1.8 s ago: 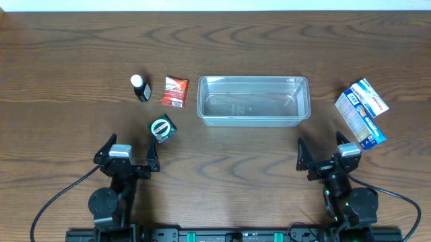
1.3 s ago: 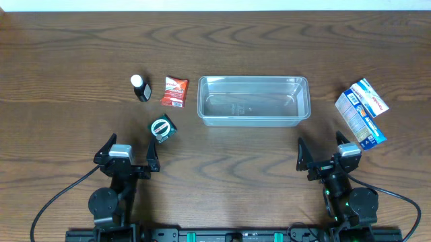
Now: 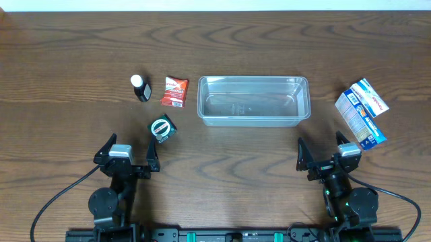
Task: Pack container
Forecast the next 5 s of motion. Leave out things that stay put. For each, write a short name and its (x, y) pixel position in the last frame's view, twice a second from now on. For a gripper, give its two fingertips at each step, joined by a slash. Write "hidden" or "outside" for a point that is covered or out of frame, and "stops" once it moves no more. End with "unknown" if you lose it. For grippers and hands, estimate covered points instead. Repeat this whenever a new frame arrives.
blue Kool Fever box: (360, 119) (360, 119) (360, 119) (360, 119) (360, 119) (360, 119) (360, 119) (360, 119) (360, 119) (359, 120) (351, 107)
robot's right gripper: (301, 139)/(335, 133) (301, 139)/(335, 133) (301, 139)/(335, 133) (318, 131)/(358, 128) (342, 111)/(384, 107) (342, 106)/(380, 100) (353, 109)/(381, 103) (351, 120)/(369, 116) (355, 119)/(365, 117) (356, 119)/(363, 118) (359, 116)/(362, 115)

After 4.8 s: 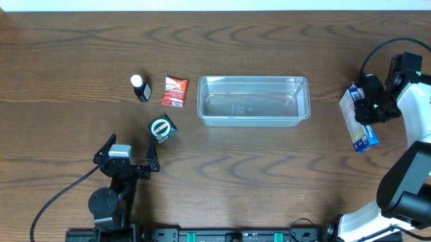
blue Kool Fever box: (359, 120) (339, 89) (320, 59) (301, 48) (284, 69) (273, 83) (272, 88) (273, 90) (273, 91) (272, 92) (271, 94)
robot's right gripper: (358, 118)/(363, 117) (365, 104)/(368, 104) (351, 43)/(353, 42) (283, 49)/(283, 49) (275, 72)/(276, 71) (271, 85)/(272, 84) (271, 89)/(272, 88) (274, 91)/(274, 90) (275, 94)/(275, 94) (272, 92)/(272, 92) (271, 90)/(271, 90)

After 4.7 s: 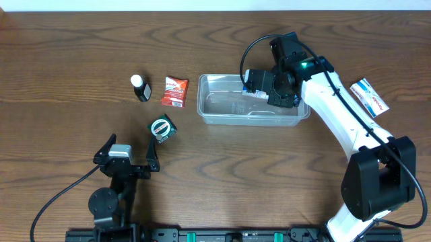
blue Kool Fever box: (271, 92) (270, 96) (269, 99) (269, 102) stops
robot's right gripper: (272, 92)/(272, 92) (271, 94)/(271, 94) (270, 103)/(272, 90) (270, 107)/(275, 91) (270, 105)/(279, 86) (284, 98)/(300, 81) (344, 88)/(378, 78) (362, 93)/(395, 84) (358, 106)/(386, 96) (358, 105)/(379, 97) (361, 103)/(377, 98)

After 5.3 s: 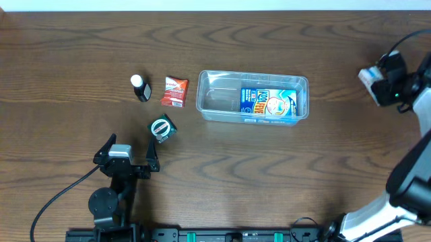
white Panadol box: (376, 85) (339, 69) (307, 60) (287, 77) (287, 76) (286, 72) (279, 62) (272, 55) stops
robot's right gripper: (373, 87)/(388, 82) (359, 63)/(373, 55) (297, 67)/(308, 55) (277, 79)/(287, 65) (274, 76)/(295, 48) (282, 71)/(306, 50) (280, 72)/(302, 55) (282, 51)/(302, 38) (286, 46)/(304, 41) (306, 74)/(323, 73) (322, 89)/(322, 89)

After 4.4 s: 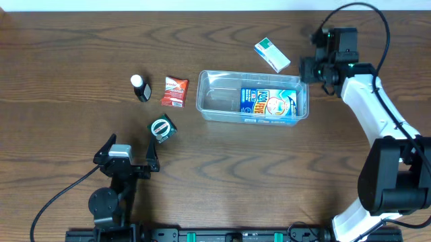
blue Kool Fever box: (268, 105) (264, 105) (260, 104) (253, 104) (251, 104) (251, 104) (251, 104) (247, 104) (242, 105) stops
clear plastic container: (253, 97) (248, 98) (244, 98) (236, 98) (234, 99) (234, 99) (234, 99) (229, 99) (224, 100) stops
red medicine box: (174, 92) (174, 92) (174, 92) (174, 92) (173, 91) (173, 91) (173, 91) (170, 91) (166, 91) stops
robot's right gripper: (301, 69)/(319, 67) (325, 86)/(325, 86) (304, 88)/(304, 88) (286, 82)/(286, 82) (270, 74)/(270, 74) (291, 73)/(293, 73) (290, 82)/(291, 82) (277, 84)/(278, 84) (281, 59)/(281, 59) (292, 32)/(292, 32) (284, 26)/(290, 23)

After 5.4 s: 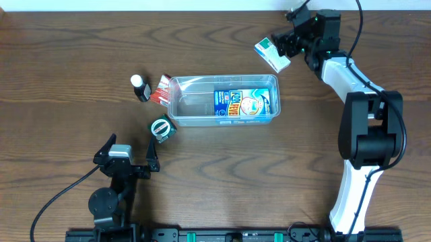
white Panadol box: (272, 55) (272, 55) (272, 55) (273, 54) (274, 51) (271, 53) (259, 67) (247, 81) (241, 91) (243, 94) (245, 94)
robot's right gripper: (273, 37)/(295, 26) (270, 48)/(291, 37) (263, 59)/(280, 47) (267, 62)/(280, 54) (270, 58)/(279, 52) (278, 44)/(288, 38) (280, 56)/(290, 47) (245, 92)/(249, 79) (243, 100)/(246, 89) (245, 102)/(249, 92) (248, 99)/(253, 85)

